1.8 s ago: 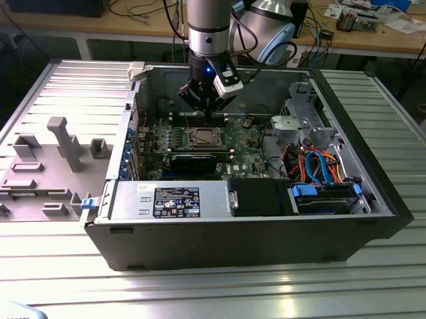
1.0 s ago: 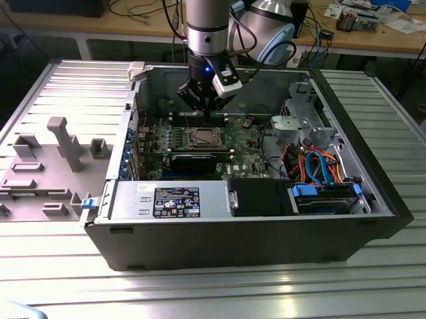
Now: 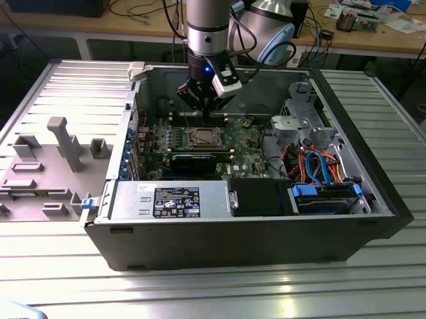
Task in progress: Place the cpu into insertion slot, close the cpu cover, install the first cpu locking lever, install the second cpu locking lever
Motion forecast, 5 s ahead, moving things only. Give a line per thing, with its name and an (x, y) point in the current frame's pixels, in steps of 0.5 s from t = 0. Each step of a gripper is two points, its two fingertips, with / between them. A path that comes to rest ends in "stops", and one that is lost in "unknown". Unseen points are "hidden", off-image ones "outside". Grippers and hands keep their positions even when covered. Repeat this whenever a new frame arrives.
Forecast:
gripper: (205, 123)/(205, 123) (205, 123)/(205, 123) (205, 123)/(205, 123) (205, 123)/(205, 123) (203, 123)/(203, 123) (202, 123)/(202, 123) (200, 123)/(200, 123) (198, 123)/(198, 123) stops

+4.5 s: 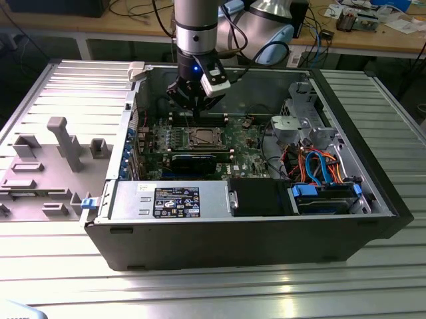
gripper: (196, 122)/(196, 122) (195, 122)/(195, 122) (195, 122)/(195, 122) (194, 122)/(194, 122) (193, 122)/(193, 122) (191, 122)/(191, 122) (189, 122)/(189, 122) (188, 122)/(187, 122) (186, 122)/(186, 122) stops

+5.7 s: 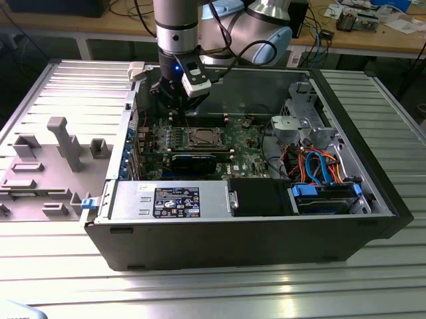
gripper: (182, 122)/(181, 122) (180, 122)/(180, 122) (179, 123)/(179, 123) (178, 122)/(178, 122) (177, 120)/(177, 120) (176, 117)/(176, 117) (177, 114)/(177, 114) (178, 113)/(178, 113) (179, 113)/(179, 113) stops

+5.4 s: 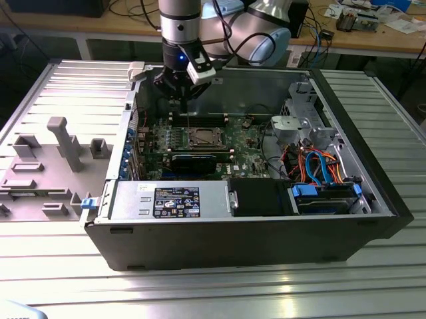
metal cpu locking lever: (188, 117) (192, 118) (197, 120) (201, 121) stops

